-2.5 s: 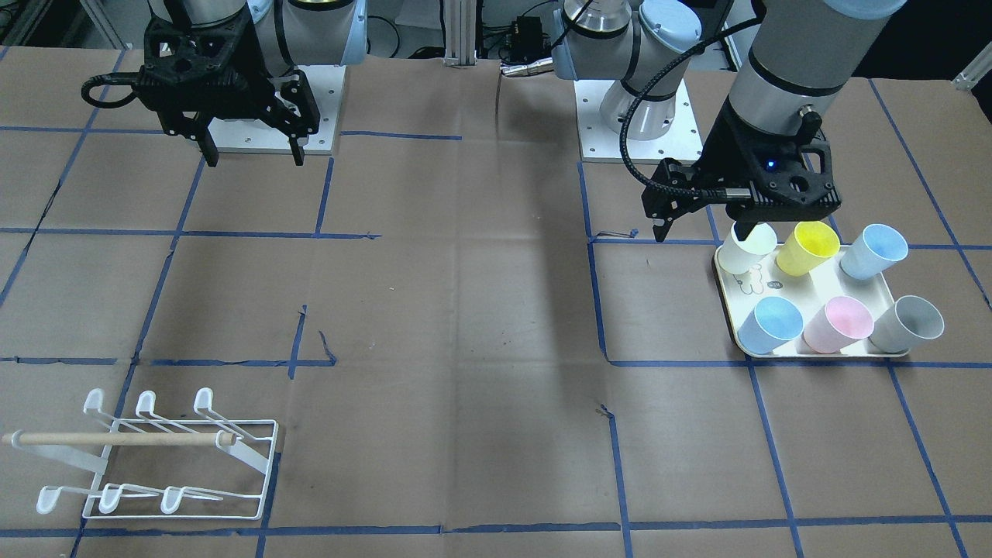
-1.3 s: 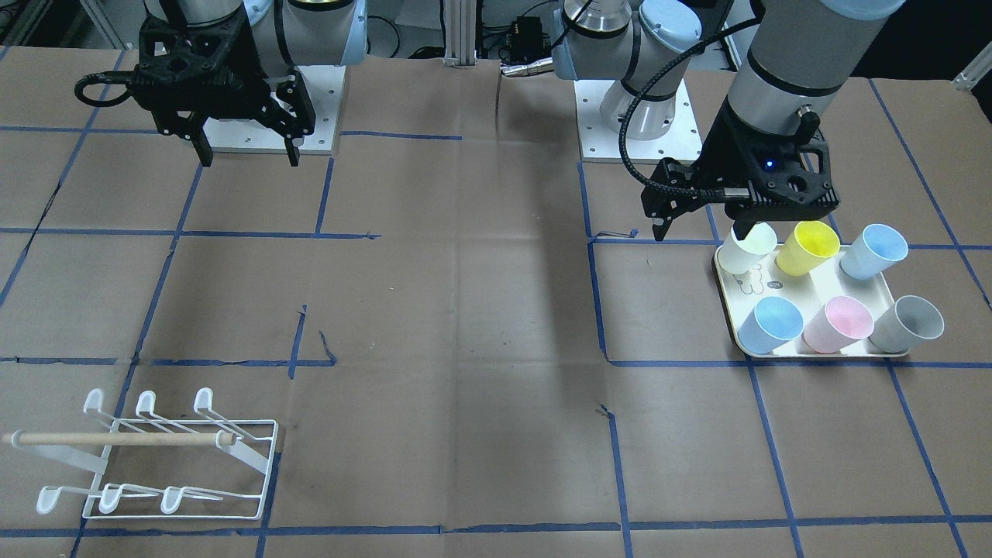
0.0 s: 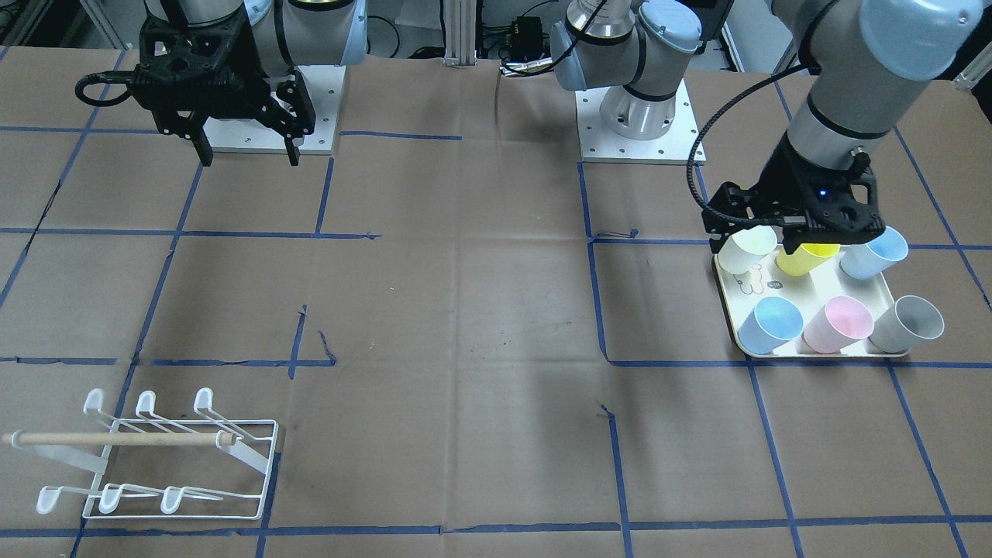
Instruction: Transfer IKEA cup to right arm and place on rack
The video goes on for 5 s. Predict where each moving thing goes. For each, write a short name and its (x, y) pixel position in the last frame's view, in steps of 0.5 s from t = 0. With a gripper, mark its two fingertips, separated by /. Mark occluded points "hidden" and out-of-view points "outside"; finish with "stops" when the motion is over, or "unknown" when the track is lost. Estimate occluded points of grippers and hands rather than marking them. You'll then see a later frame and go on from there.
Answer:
light blue cup: (770, 324) (770, 324) (770, 324) (770, 324) (771, 325) (772, 328) (811, 325) (834, 326) (784, 344) (735, 361) (683, 375)
robot's left gripper: (776, 248)/(709, 248) (830, 255)/(770, 258) (810, 293)/(755, 296) (787, 310)/(735, 312) (779, 314)/(731, 315) (765, 317)/(748, 318) (785, 321)/(784, 321) (829, 305)/(828, 305) (830, 319)/(828, 319) (784, 346)/(783, 345) (671, 337)/(670, 336)
robot's right gripper: (293, 163)/(216, 163) (294, 163)/(216, 164) (293, 162)/(216, 163) (295, 162)/(218, 163) (296, 162)/(219, 163) (295, 163)/(218, 164) (308, 177)/(233, 176) (350, 208)/(293, 205) (376, 221)/(336, 226) (375, 223)/(351, 235) (394, 250)/(381, 264)

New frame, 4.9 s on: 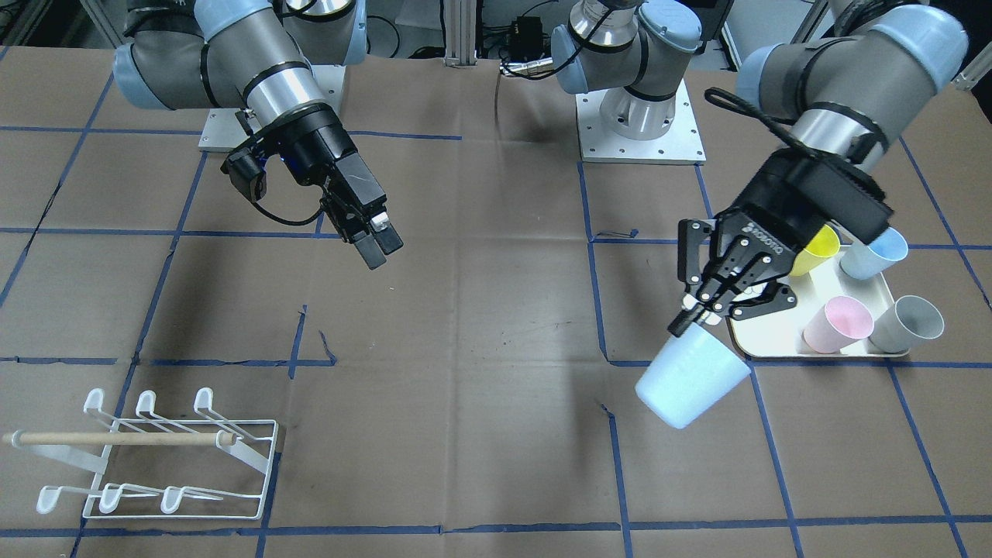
light blue cup: (691, 377) (624, 367) (557, 357) (500, 347) (487, 340) (474, 333) (470, 330) (470, 332) (447, 343) (384, 368) (321, 393)
robot's left gripper: (688, 340)/(686, 339) (577, 313)/(576, 312) (524, 319)/(523, 318) (497, 312)/(496, 311) (473, 299)/(472, 298) (470, 298)/(469, 296) (470, 298)/(469, 296) (470, 299)/(469, 297) (471, 302)/(468, 297) (490, 320)/(460, 272) (533, 330)/(487, 267)
robot's right gripper: (392, 247)/(377, 261) (396, 258)/(386, 272) (416, 250)/(408, 261) (426, 263)/(421, 272) (457, 294)/(447, 300) (465, 324)/(454, 326) (466, 338)/(455, 338) (468, 342)/(458, 342) (469, 344)/(460, 343) (465, 344)/(456, 344) (365, 385)/(348, 396)

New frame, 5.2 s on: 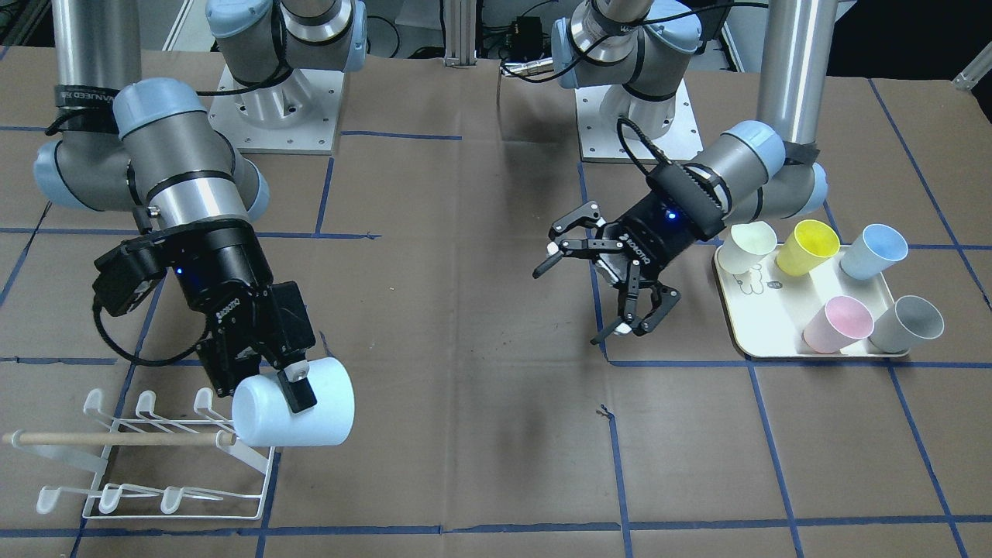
light blue cup: (293, 405) (196, 466) (102, 525) (132, 519) (163, 513) (179, 509) (182, 507) stops
robot's left gripper: (587, 340)/(534, 278) (683, 396)/(617, 348) (736, 431)/(660, 409) (725, 343)/(648, 339) (703, 240)/(632, 237) (764, 205)/(699, 203) (798, 202)/(742, 206) (774, 203)/(721, 207) (756, 231)/(704, 231) stops
robot's right gripper: (306, 404)/(271, 424) (172, 474)/(97, 490) (140, 531)/(64, 543) (169, 523)/(102, 533) (184, 507)/(123, 514) (194, 496)/(111, 505) (172, 475)/(78, 486) (246, 410)/(169, 425) (306, 304)/(270, 319) (306, 253)/(286, 272) (307, 251)/(287, 270)

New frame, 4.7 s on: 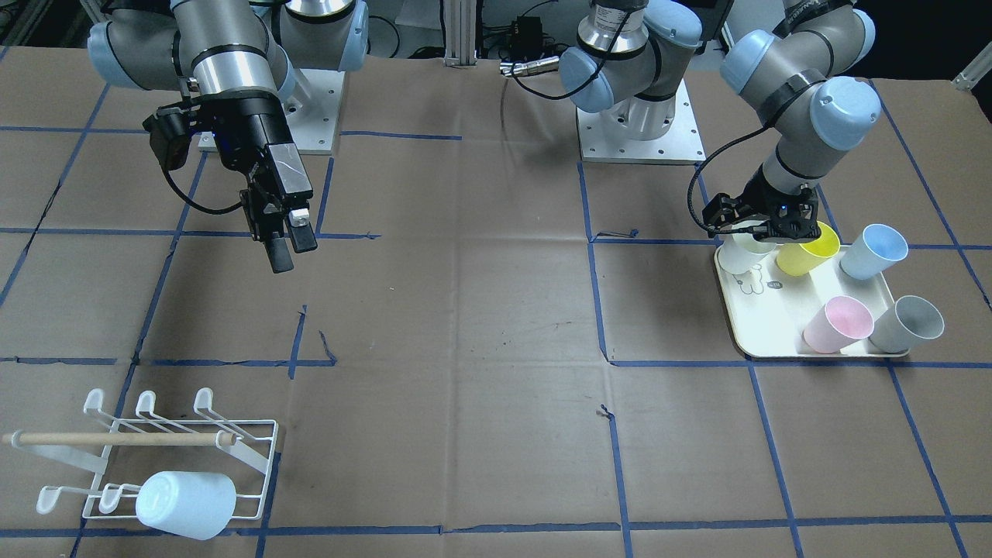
white cup: (747, 246) (757, 251) (767, 255) (793, 269) (837, 293) (781, 322) (694, 353) (606, 383) (554, 382) (520, 364) (498, 353)
robot's left gripper: (758, 235)/(709, 234) (751, 237)/(715, 236) (741, 243)/(740, 243) (780, 255)/(779, 255) (825, 269)/(823, 269) (814, 326)/(812, 325) (718, 360)/(716, 358) (601, 364)/(599, 362) (520, 361)/(519, 360) (501, 348)/(499, 347) (483, 325)/(482, 324)
robot's right gripper: (306, 252)/(286, 271) (310, 249)/(290, 268) (320, 236)/(300, 260) (319, 222)/(299, 248) (318, 220)/(298, 247) (317, 219)/(297, 247) (317, 220)/(297, 247) (317, 219)/(297, 247) (315, 216)/(305, 243) (308, 217)/(312, 239) (329, 234)/(332, 251)

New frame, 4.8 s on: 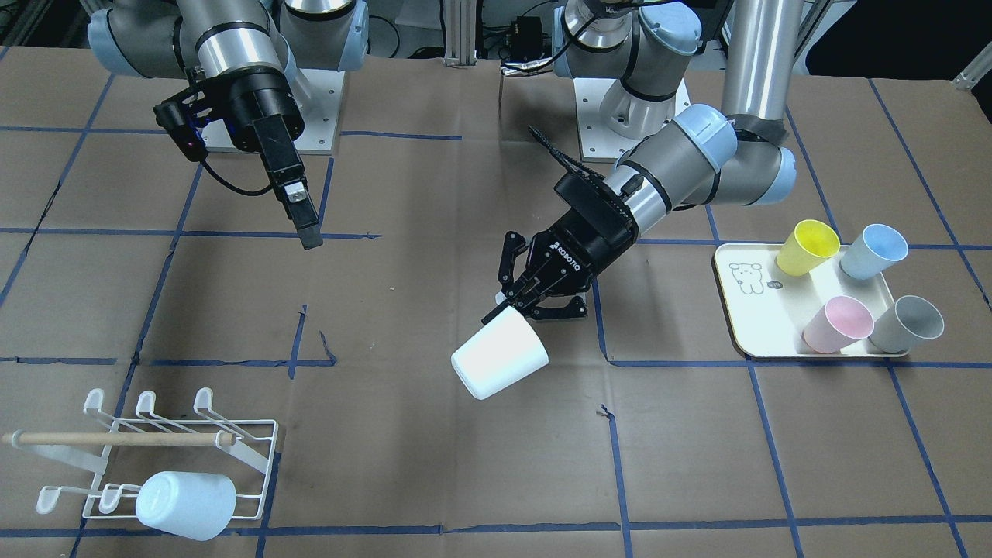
white cup: (499, 353) (497, 353) (494, 352) (493, 352) (493, 352) (493, 352) (493, 352) (493, 352) (493, 351) (494, 349) (431, 379)
robot's left gripper: (487, 329)/(486, 328) (482, 327)/(481, 325) (482, 327)/(481, 325) (482, 327)/(481, 326) (482, 327)/(481, 325) (482, 327)/(481, 326) (482, 327)/(480, 325) (481, 326)/(480, 324) (482, 327)/(480, 324) (505, 343)/(468, 299) (545, 339)/(492, 285)
robot's right gripper: (311, 228)/(316, 246) (371, 245)/(370, 259) (422, 290)/(412, 295) (449, 322)/(435, 321) (465, 341)/(450, 337) (480, 354)/(463, 348) (492, 356)/(474, 350) (496, 357)/(478, 351) stops

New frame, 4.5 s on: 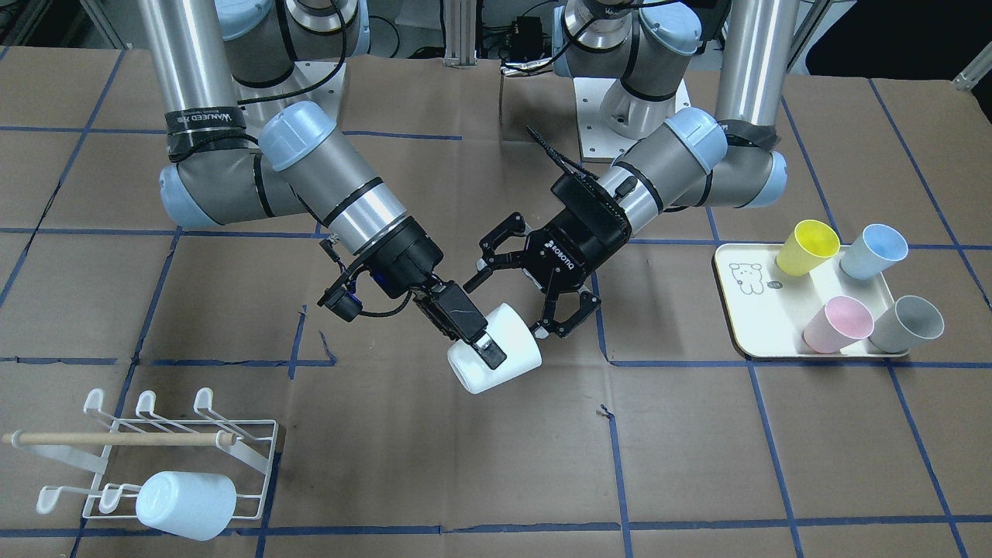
white cup: (494, 349) (429, 380) (364, 411) (273, 444) (151, 480) (29, 516) (20, 517) (29, 514) (61, 511) (72, 507) (77, 504)
robot's left gripper: (506, 343)/(468, 298) (546, 338)/(494, 285) (598, 351)/(539, 304) (691, 392)/(616, 362) (743, 344)/(665, 335) (719, 273)/(645, 271) (727, 262)/(653, 263) (722, 260)/(648, 260) (708, 256)/(637, 256) stops
robot's right gripper: (498, 357)/(483, 352) (491, 362)/(476, 358) (410, 401)/(389, 405) (283, 443)/(231, 467) (109, 494)/(30, 520) (34, 515)/outside (48, 510)/outside (39, 506)/outside (67, 494)/(1, 517) (68, 479)/outside (75, 433)/outside

